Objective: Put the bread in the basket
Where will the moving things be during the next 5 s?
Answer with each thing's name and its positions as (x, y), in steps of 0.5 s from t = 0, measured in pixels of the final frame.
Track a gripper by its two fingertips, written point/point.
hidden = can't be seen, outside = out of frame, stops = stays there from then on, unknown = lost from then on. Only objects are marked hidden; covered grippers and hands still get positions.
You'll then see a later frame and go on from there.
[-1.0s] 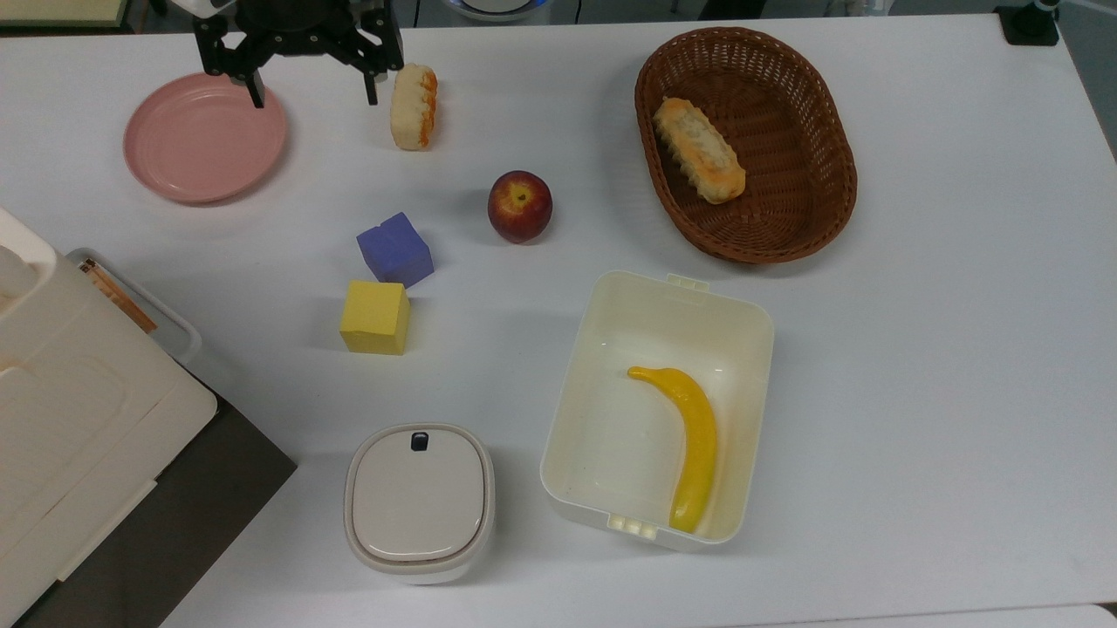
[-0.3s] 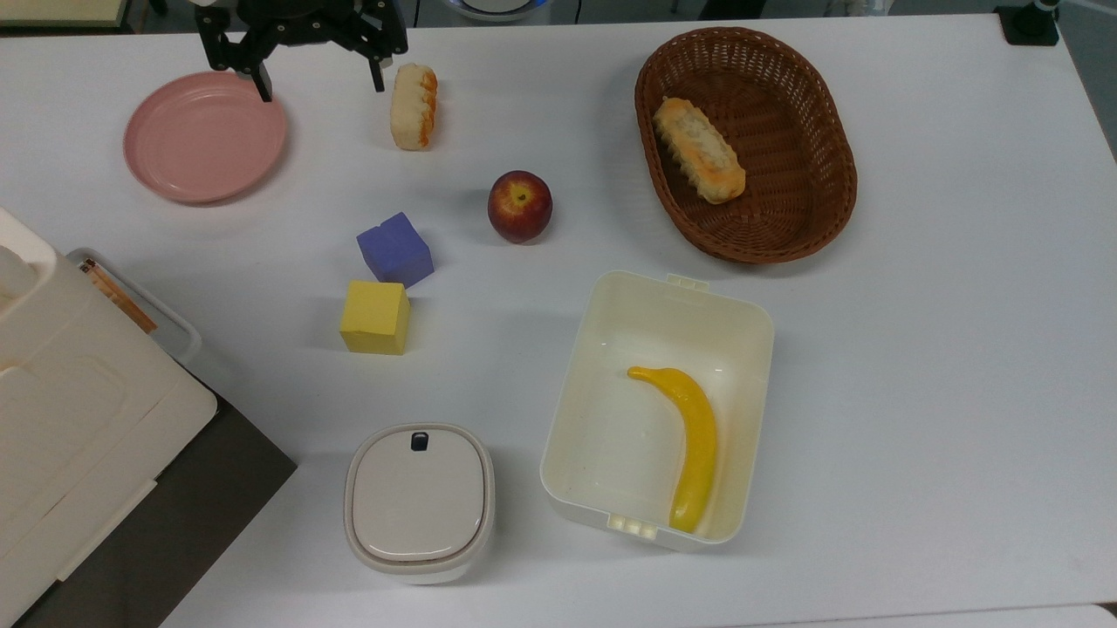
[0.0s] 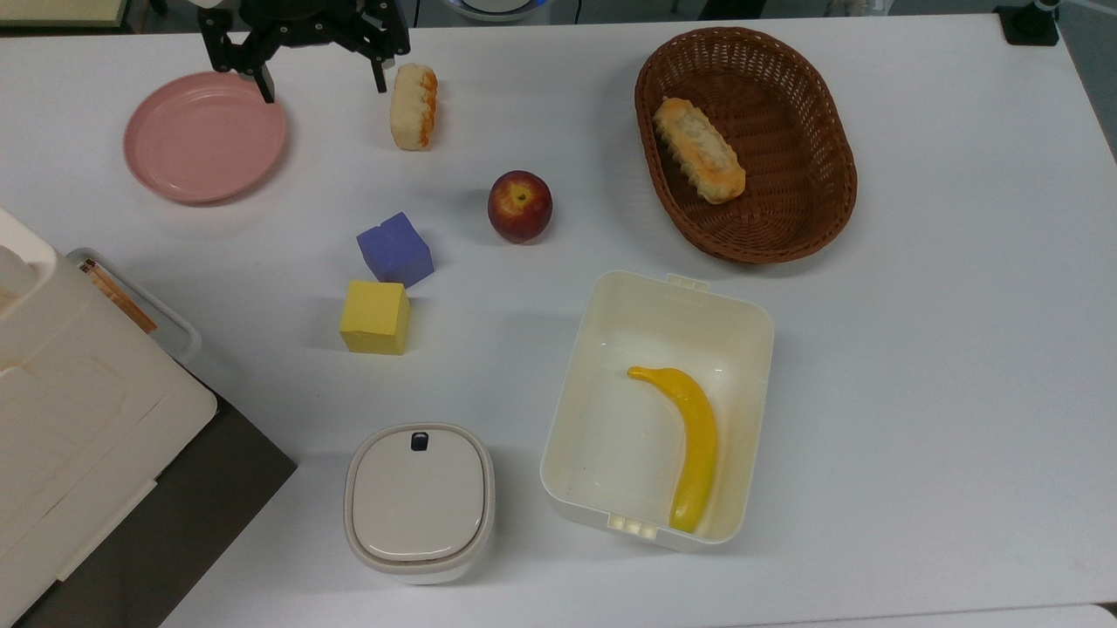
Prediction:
pale bread roll with a toasted edge: (414, 108) (414, 108) (414, 108) (414, 108) (414, 108) (414, 108) (414, 108) (414, 108) (409, 110) (437, 115) (558, 122)
gripper: (275, 96)/(377, 85) (288, 89)/(387, 77) (309, 115)/(399, 101) (328, 108)/(410, 93) (322, 95)/(405, 80) (342, 67)/(420, 52) (361, 95)/(432, 79) (364, 122)/(429, 107) (398, 129)/(411, 126) (411, 119)/(421, 117) (549, 127)/(557, 125)

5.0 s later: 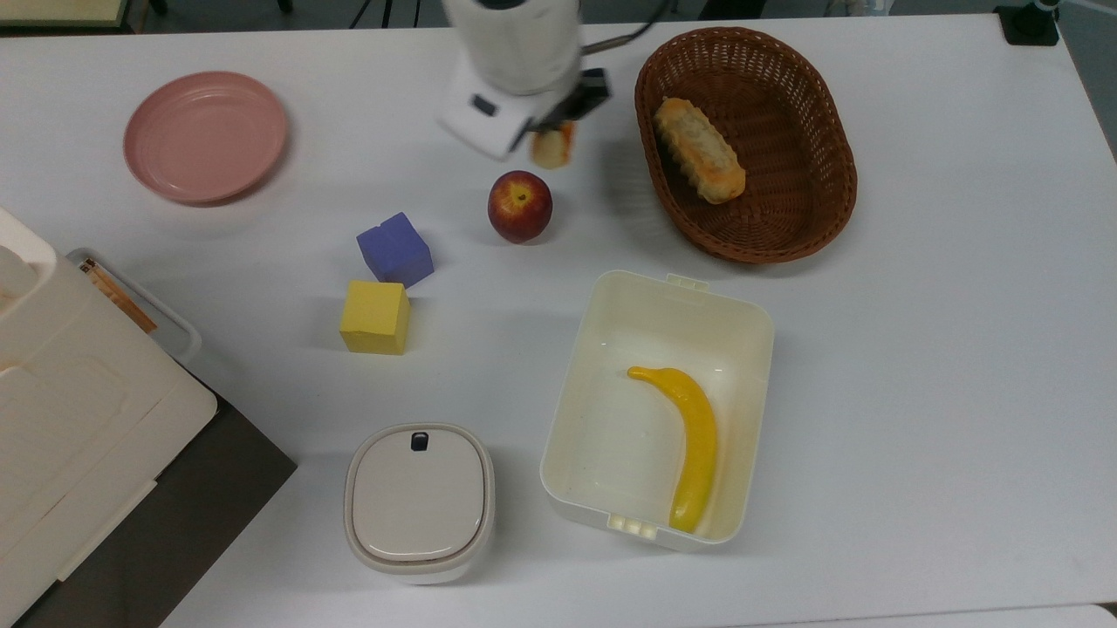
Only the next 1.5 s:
pale bread roll with a toasted edge: (553, 122) (706, 113) (718, 178) (751, 193)
gripper: (543, 127)/(552, 125) (700, 107)/(711, 104) (672, 108)/(739, 89) (476, 134)/(565, 126)

